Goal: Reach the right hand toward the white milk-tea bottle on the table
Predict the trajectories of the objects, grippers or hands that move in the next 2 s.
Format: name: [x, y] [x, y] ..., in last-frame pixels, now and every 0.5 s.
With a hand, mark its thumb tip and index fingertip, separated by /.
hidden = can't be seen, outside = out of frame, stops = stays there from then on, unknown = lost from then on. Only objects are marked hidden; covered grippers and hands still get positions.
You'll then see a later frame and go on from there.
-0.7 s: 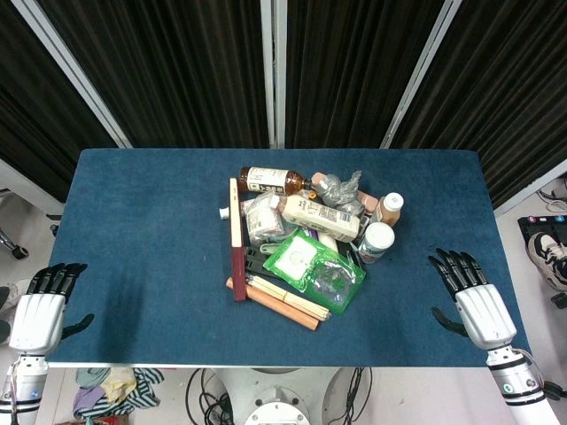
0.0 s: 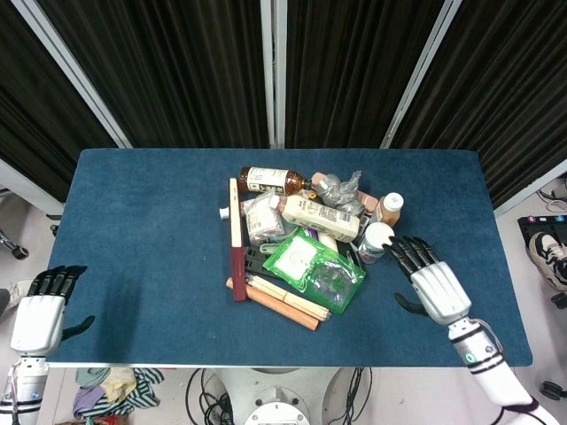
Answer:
white milk-tea bottle: [317, 217] [317, 217] [312, 216] [270, 233] [221, 260]
left robot hand: [94, 317]/[87, 267] [89, 324]/[80, 275] [83, 328]/[72, 279] stops
right robot hand: [396, 295]/[384, 245] [339, 253]/[329, 207] [305, 231]/[299, 188] [268, 249]/[258, 212] [226, 276]/[206, 242]

